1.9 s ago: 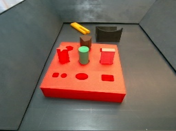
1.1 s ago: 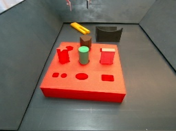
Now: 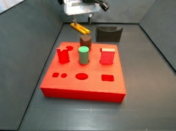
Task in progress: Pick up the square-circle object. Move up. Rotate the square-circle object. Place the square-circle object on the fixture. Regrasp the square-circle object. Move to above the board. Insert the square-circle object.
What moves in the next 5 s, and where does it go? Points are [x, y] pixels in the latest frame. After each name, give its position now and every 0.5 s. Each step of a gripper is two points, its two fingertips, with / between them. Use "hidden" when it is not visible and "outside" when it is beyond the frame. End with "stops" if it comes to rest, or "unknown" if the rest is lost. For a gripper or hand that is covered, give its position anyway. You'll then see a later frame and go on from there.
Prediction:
yellow two-pronged square-circle piece: [80, 28] [80, 28] [81, 28] [81, 28] [82, 25] [82, 22] [81, 18] [80, 16] [79, 15] [77, 15] [77, 15]
gripper: [89, 24]/[77, 26] [87, 27]/[75, 29] [83, 28]/[78, 29] [83, 28]/[78, 29] [85, 26]/[80, 28] [85, 20]/[79, 21] [83, 19]/[77, 20] [82, 14]/[76, 16] [83, 15]/[76, 16] stops

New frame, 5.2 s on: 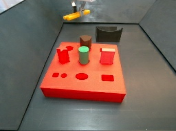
yellow two-pronged square-circle piece: [77, 15] [77, 15] [77, 14] [77, 14] [78, 14] [78, 15] [79, 15] [79, 17] [78, 21] [78, 24] [78, 27]
gripper: [82, 16]/[76, 15] [81, 16]/[78, 15] [80, 16]/[79, 15] [78, 17]/[80, 14] [77, 16]/[81, 15] [76, 16]/[82, 15] [76, 16]/[82, 15] [76, 16]/[83, 15] [75, 20]/[82, 19] [75, 25]/[82, 25] [76, 28]/[82, 28]

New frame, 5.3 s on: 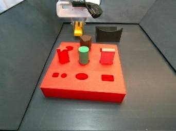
yellow two-pronged square-circle piece: [78, 29] [78, 30] [78, 32] stops
gripper: [76, 30]/[82, 30] [72, 31]/[87, 31] [72, 24]/[87, 23] [71, 16]/[87, 16] [71, 18]/[86, 15] [73, 19]/[85, 15] [75, 19]/[83, 14] [77, 19]/[81, 14] [80, 19]/[78, 14] [83, 19]/[75, 15] [85, 18]/[73, 15]

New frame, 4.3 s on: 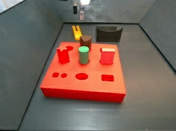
gripper: [82, 19]/[76, 15] [85, 19]/[74, 15] [86, 18]/[72, 16] [87, 17]/[71, 17] [86, 21]/[71, 21] [86, 27]/[71, 27] [86, 31]/[72, 31] [86, 34]/[72, 33] stops

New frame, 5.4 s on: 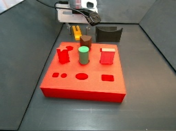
yellow two-pronged square-circle piece: [77, 33] [77, 33] [77, 33] [78, 32] [78, 25] [78, 17] [77, 9] [79, 3] [84, 3] [93, 5] [102, 5]
gripper: [86, 34]/[72, 34] [86, 34]/[72, 34] [86, 34]/[72, 34] [83, 33]/[76, 33] [83, 26]/[76, 26] [83, 18]/[76, 19] [83, 10]/[75, 10] [82, 1]/[75, 1] [90, 3]/[81, 3] [99, 5]/[90, 5] [107, 6]/[97, 6]

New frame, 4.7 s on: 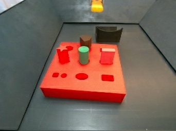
yellow two-pronged square-circle piece: [97, 5] [105, 4] [110, 2] [111, 1] [111, 7] [110, 14] [110, 21] [109, 28] [109, 30] stops
gripper: [102, 6]/[93, 5] [109, 5]/[100, 5] [115, 3]/[106, 4] [116, 3]/[108, 4] [115, 8]/[107, 9] [114, 22]/[106, 22] [114, 30]/[107, 30] [119, 28]/[103, 28] [122, 15]/[104, 15] [120, 9]/[101, 9] [108, 9]/[89, 8]

